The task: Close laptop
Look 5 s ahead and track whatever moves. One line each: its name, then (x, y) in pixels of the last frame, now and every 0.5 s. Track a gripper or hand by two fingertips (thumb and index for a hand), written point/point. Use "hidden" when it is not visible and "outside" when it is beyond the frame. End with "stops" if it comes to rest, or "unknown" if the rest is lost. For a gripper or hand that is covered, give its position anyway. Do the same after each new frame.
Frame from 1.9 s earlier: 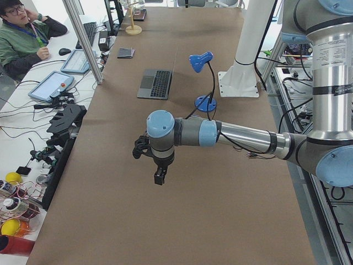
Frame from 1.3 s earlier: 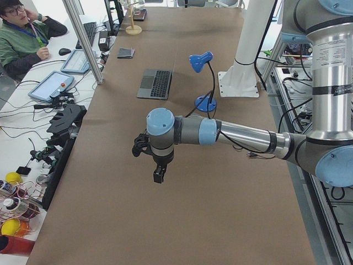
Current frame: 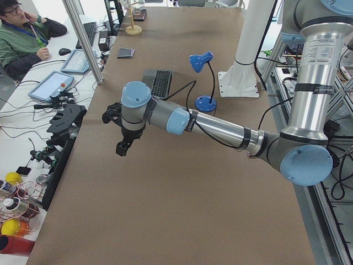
left gripper: (120, 156)/(122, 154) (125, 144)/(127, 144) (136, 130)/(138, 131) (156, 113)/(158, 114) (172, 102)/(174, 102) (176, 96)/(178, 96) (180, 91)/(182, 90) (178, 87)/(179, 87) (175, 84)/(177, 84) (172, 81)/(173, 81) (168, 78)/(170, 78)
right gripper: (174, 5)/(175, 4) (175, 10)/(174, 8) (176, 17)/(176, 15) (181, 29)/(182, 29) (189, 38)/(190, 38) (190, 45)/(191, 44) (192, 52)/(193, 51) (188, 52)/(189, 52) (183, 52)/(184, 51) (179, 51)/(180, 51) (176, 52)/(177, 51)

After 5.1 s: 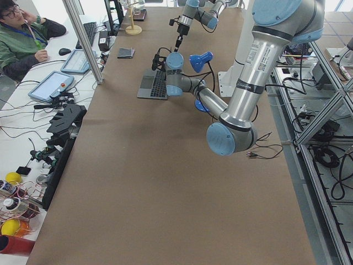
left gripper: (167, 77)/(169, 77) (163, 78)/(164, 77) (158, 80)/(160, 79) (154, 83)/(155, 83) (148, 89)/(150, 89) (143, 94)/(145, 94) (144, 94)/(145, 94) (146, 88)/(148, 88) (146, 92)/(146, 91) (141, 106)/(138, 103) (141, 132)/(139, 129)
right gripper: (175, 52)/(176, 51) (170, 49)/(171, 48) (165, 50)/(166, 49) (162, 53)/(163, 52) (159, 57)/(161, 57) (157, 61)/(158, 61) (155, 60)/(156, 59) (152, 52)/(153, 52) (154, 41)/(155, 41) (160, 28)/(161, 26) (167, 20)/(168, 19)

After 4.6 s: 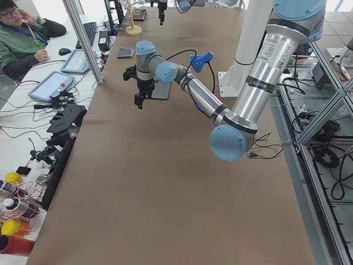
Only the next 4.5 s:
left gripper: (140, 109)/(137, 105) (141, 137)/(140, 134) (142, 166)/(143, 163) (144, 187)/(146, 186) (148, 186)/(150, 184) (151, 186)/(152, 185) (154, 187)/(155, 185) stops
right gripper: (161, 25)/(162, 24) (169, 19)/(170, 18) (177, 13)/(178, 12) (183, 8)/(184, 7) (184, 8)/(185, 8) stops
hand on the left: (44, 49)/(47, 51) (44, 49)/(47, 51) (44, 49)/(46, 51) (42, 47)/(45, 50) (38, 42)/(41, 45) (37, 40)/(41, 43) stops
hand on the right: (23, 16)/(19, 10) (23, 16)/(19, 10) (23, 16)/(19, 10) (23, 13)/(19, 8) (28, 3)/(23, 1) (32, 4)/(30, 0) (37, 5)/(37, 0) (38, 7)/(39, 0) (40, 8)/(40, 0) (41, 9)/(42, 1)

